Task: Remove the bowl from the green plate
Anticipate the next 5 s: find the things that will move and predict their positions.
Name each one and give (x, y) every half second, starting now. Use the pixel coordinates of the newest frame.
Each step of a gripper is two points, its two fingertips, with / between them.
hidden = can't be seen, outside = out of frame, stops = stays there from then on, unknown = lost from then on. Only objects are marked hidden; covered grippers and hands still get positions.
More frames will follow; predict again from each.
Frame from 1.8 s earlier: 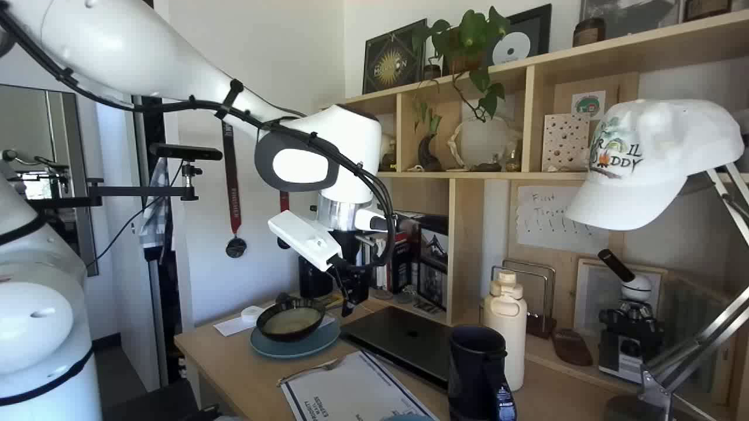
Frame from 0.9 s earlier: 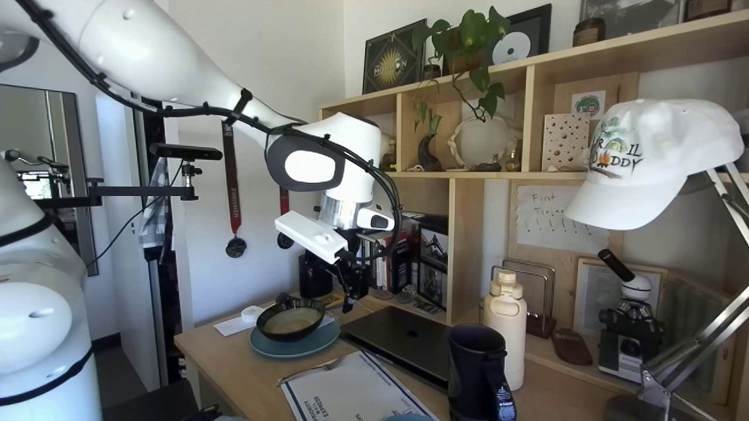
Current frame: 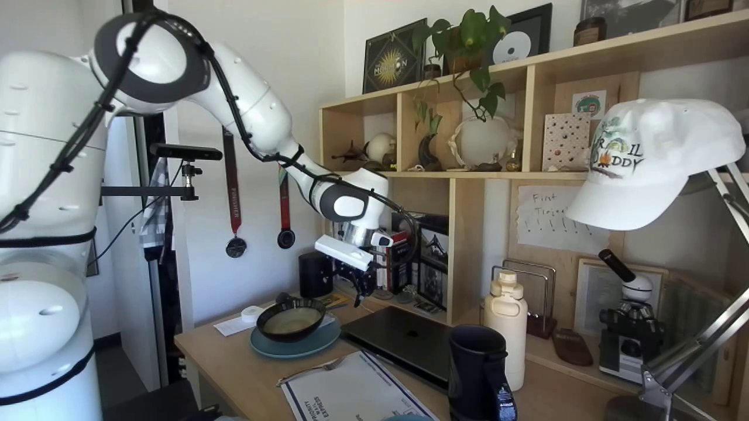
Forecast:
dark bowl with cream interior: (290, 320) (290, 320) (290, 320) (290, 320) (292, 321) (294, 321) (290, 309) (298, 295) (321, 293) (336, 295) (344, 294)
gripper: (357, 306)/(329, 293) (350, 328)/(325, 312) (338, 331)/(314, 313) (328, 343)/(310, 326) (320, 339)/(315, 334) (322, 336)/(320, 333) (317, 326)/(314, 323) (326, 306)/(323, 304) (351, 297)/(349, 295) (367, 298)/(364, 297) (373, 295)/(370, 294)

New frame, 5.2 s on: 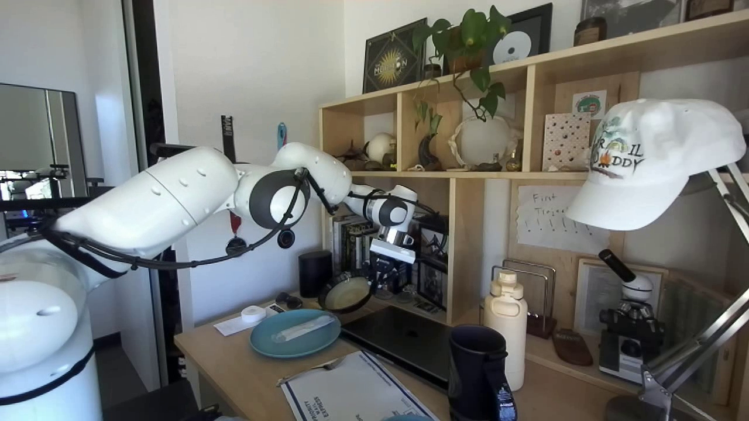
gripper: (374, 293)/(371, 293) (368, 297)/(365, 296) (367, 300)/(365, 298) (370, 298)/(367, 297) (372, 297)/(370, 296) (375, 300)/(373, 299) (375, 301)/(373, 300) (377, 303)/(370, 299) (383, 304)/(364, 293) (387, 297)/(365, 285) (382, 280)/(359, 268)

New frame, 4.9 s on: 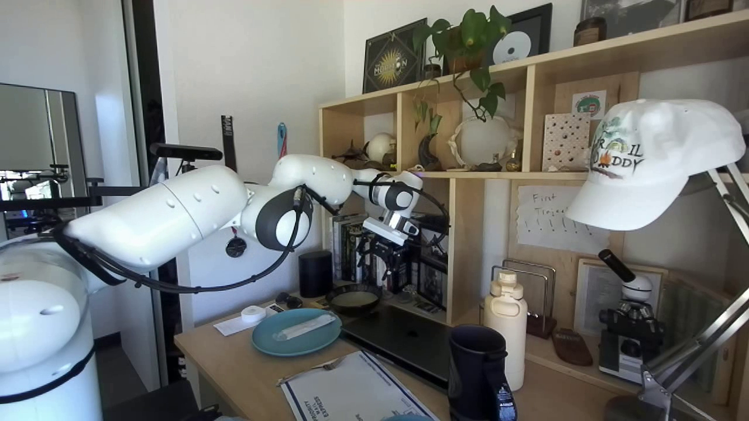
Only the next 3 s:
gripper: (383, 280)/(361, 268) (377, 279)/(355, 266) (370, 272)/(348, 258) (357, 270)/(335, 254) (356, 263)/(332, 250) (349, 263)/(324, 252) (349, 260)/(324, 250)

